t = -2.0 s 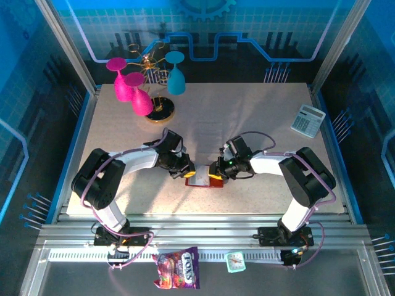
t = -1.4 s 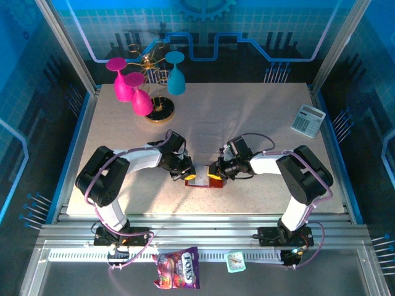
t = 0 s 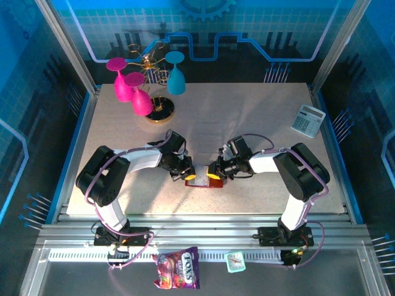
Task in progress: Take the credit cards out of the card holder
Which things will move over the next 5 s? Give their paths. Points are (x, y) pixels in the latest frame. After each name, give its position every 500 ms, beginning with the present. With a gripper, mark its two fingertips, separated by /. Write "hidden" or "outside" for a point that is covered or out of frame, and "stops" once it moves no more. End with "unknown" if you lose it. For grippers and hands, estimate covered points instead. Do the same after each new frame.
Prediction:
pink credit card: (201, 175) (201, 175) (201, 175) (204, 175) (212, 174) (212, 173) (213, 173) (215, 170) (215, 162) (214, 152) (214, 142)
robot's left gripper: (194, 177)/(194, 177) (194, 177)/(195, 177) (194, 177)/(195, 177) (195, 176)/(195, 176) (195, 176)/(195, 176) (195, 176)/(195, 176) (195, 176)/(195, 176) (194, 176)/(195, 175) (191, 166)/(194, 164) (182, 160)/(185, 158) (180, 159)/(182, 157)
robot's right gripper: (207, 174)/(209, 175) (207, 174)/(209, 176) (207, 174)/(209, 175) (211, 172)/(211, 172) (218, 173)/(219, 173) (214, 171)/(216, 172) (215, 174)/(217, 175) (217, 172)/(217, 172) (218, 156)/(218, 156) (220, 143)/(220, 143) (218, 144)/(218, 144)

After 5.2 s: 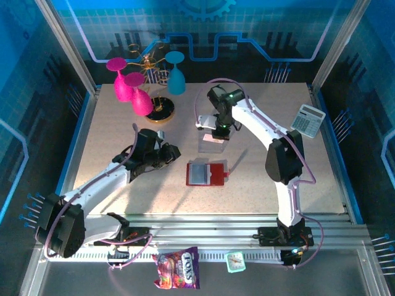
pink credit card: (214, 138) (213, 141) (212, 143) (211, 145) (211, 147) (211, 147) (211, 147) hidden hidden hidden hidden
robot's left gripper: (178, 155)/(180, 153) (177, 155)/(179, 153) (177, 155)/(179, 154) (177, 157)/(179, 155) (178, 157)/(180, 156) (179, 158)/(181, 156) (181, 161)/(183, 159) (185, 164)/(187, 162) (187, 165)/(189, 163) (186, 172)/(187, 171) (186, 174)/(187, 173)
robot's right gripper: (216, 138)/(216, 137) (212, 134)/(212, 133) (213, 141)/(214, 141) (213, 145)/(213, 145) (213, 147)/(213, 144) (216, 140)/(217, 136) (212, 141)/(213, 138) (207, 147)/(208, 147) (199, 161)/(202, 161) (198, 166)/(201, 166) (195, 171)/(200, 171)

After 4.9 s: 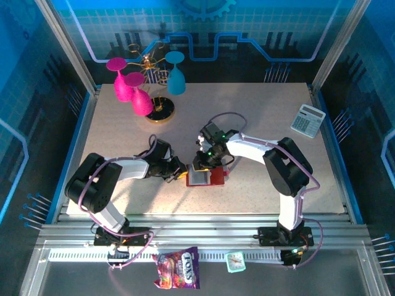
robot's left gripper: (186, 173)/(187, 172) (186, 174)/(187, 173) (185, 174)/(186, 173) (185, 171)/(187, 170) (191, 171)/(192, 170) (193, 173)/(194, 172) (197, 169)/(198, 168) (202, 165)/(203, 164) (194, 169)/(195, 168) (191, 172)/(192, 171) (192, 172)/(193, 171)
robot's right gripper: (196, 170)/(200, 170) (196, 172)/(202, 172) (197, 173)/(205, 173) (198, 173)/(206, 174) (199, 171)/(206, 173) (199, 171)/(206, 173) (201, 166)/(207, 168) (210, 160)/(216, 162) (200, 172)/(205, 174) (201, 177)/(206, 178) (203, 177)/(208, 179)

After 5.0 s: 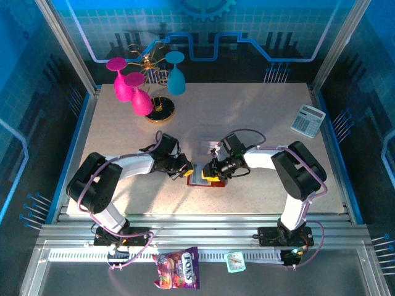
robot's left gripper: (192, 172)/(193, 171) (196, 172)/(197, 171) (194, 173)/(195, 173) (195, 175)/(196, 174) (197, 173)/(198, 173) (203, 170)/(204, 169) (215, 173)/(216, 172) (221, 174)/(222, 173) (214, 165)/(215, 164) (202, 163)/(203, 162) (195, 164)/(196, 163)
robot's right gripper: (203, 177)/(208, 179) (203, 176)/(208, 179) (204, 176)/(208, 179) (205, 177)/(208, 179) (206, 176)/(209, 178) (212, 168)/(215, 170) (226, 166)/(231, 168) (230, 173)/(235, 175) (229, 175)/(233, 176) (228, 175)/(230, 176) (222, 172)/(223, 173)

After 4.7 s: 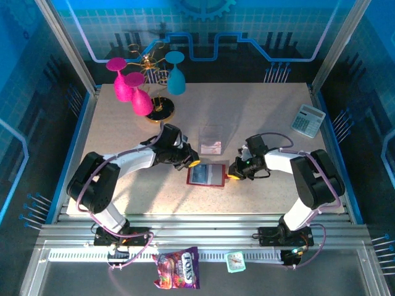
robot's left gripper: (199, 162)/(200, 161) (194, 165)/(195, 165) (191, 166)/(192, 165) (189, 173)/(190, 172) stops
robot's right gripper: (228, 175)/(229, 176) (220, 171)/(222, 172) (220, 160)/(225, 161) (200, 167)/(205, 169) (196, 168)/(200, 170) (195, 169)/(199, 171) (196, 170)/(201, 171) (197, 170)/(202, 171) (198, 167)/(203, 169) (200, 168)/(205, 170) (201, 169)/(205, 171)

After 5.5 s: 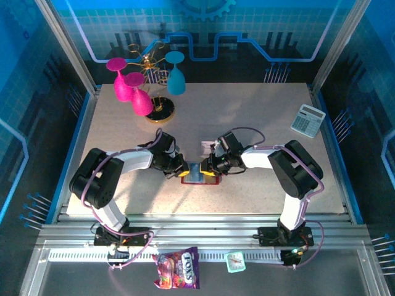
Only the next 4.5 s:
blue credit card: (196, 173) (196, 173) (196, 173) (201, 172) (207, 172) (208, 173) (206, 173) (208, 173) (211, 173) (213, 173)
robot's right gripper: (201, 171)/(204, 172) (201, 171)/(203, 172) (201, 171)/(203, 172) (204, 172)/(205, 172) (214, 172)/(214, 172) (212, 171)/(213, 171) (210, 172)/(211, 173) (210, 172)/(211, 172) (213, 171)/(214, 171) (216, 171)/(216, 172)

